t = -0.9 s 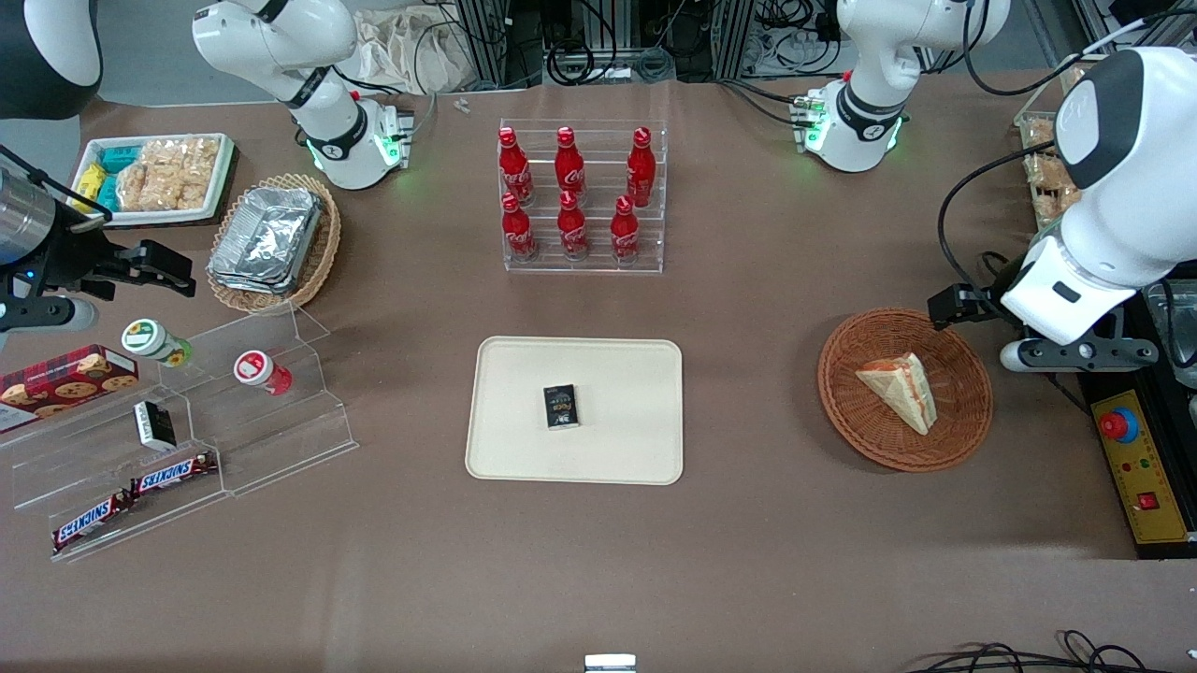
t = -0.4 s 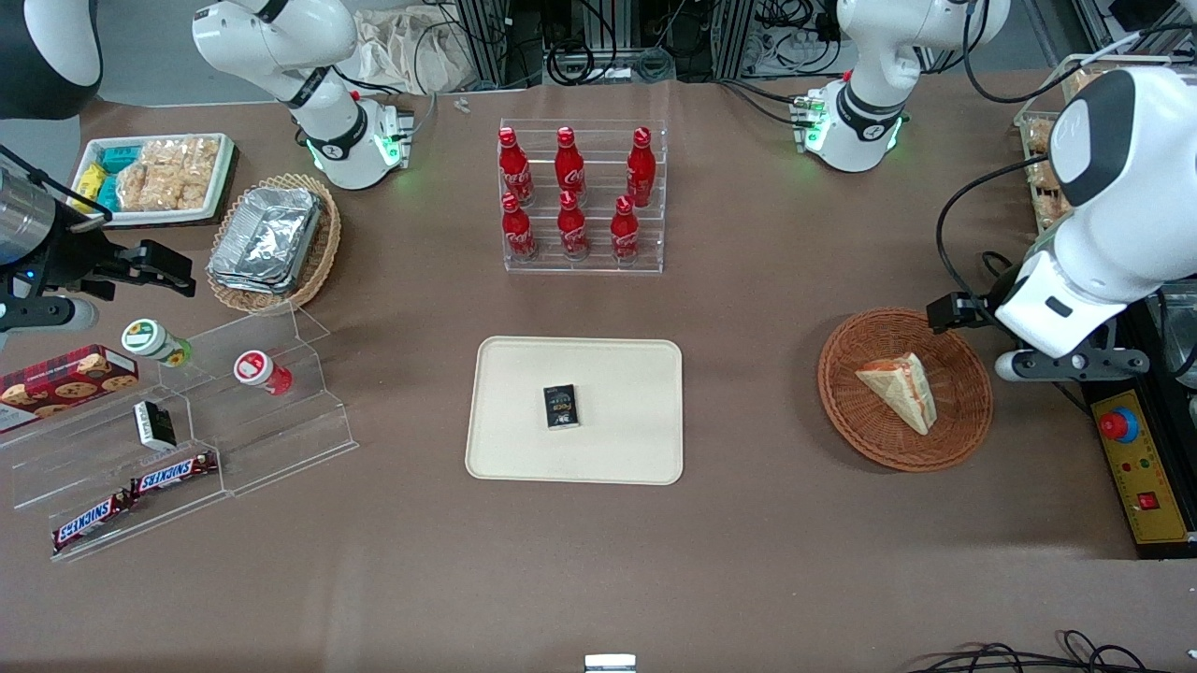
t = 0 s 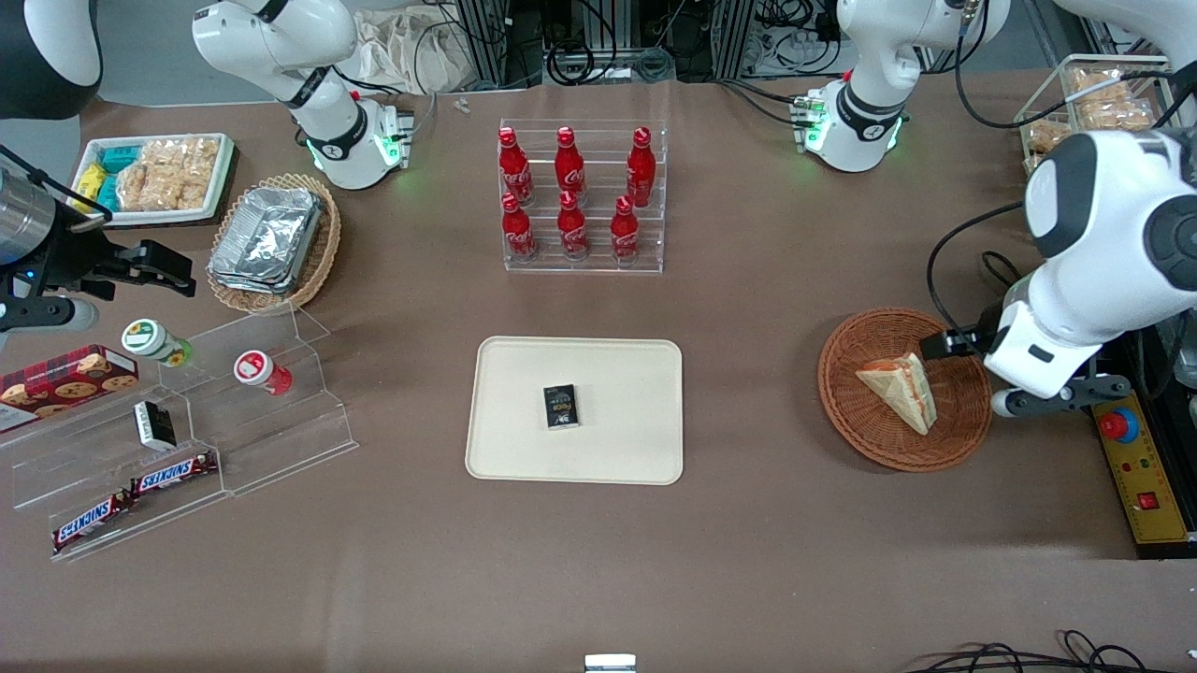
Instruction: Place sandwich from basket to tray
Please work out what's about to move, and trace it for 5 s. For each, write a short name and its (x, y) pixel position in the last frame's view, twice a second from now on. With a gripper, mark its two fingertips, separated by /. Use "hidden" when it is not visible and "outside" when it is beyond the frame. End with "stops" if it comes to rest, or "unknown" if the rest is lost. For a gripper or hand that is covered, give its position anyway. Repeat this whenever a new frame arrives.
wrapped triangular sandwich: (901, 389) (901, 389) (901, 389) (901, 389) (909, 390) (916, 391) (924, 392) (817, 385) (759, 381) hidden hidden
gripper: (933, 366)/(997, 353) (916, 397)/(963, 372) (904, 399)/(941, 368) (894, 405)/(928, 372) (887, 404)/(918, 371) (898, 400)/(911, 386) (921, 393)/(930, 387) (853, 389)/(866, 386) (672, 390)/(684, 390) (640, 414)/(651, 414) (632, 416)/(662, 414)

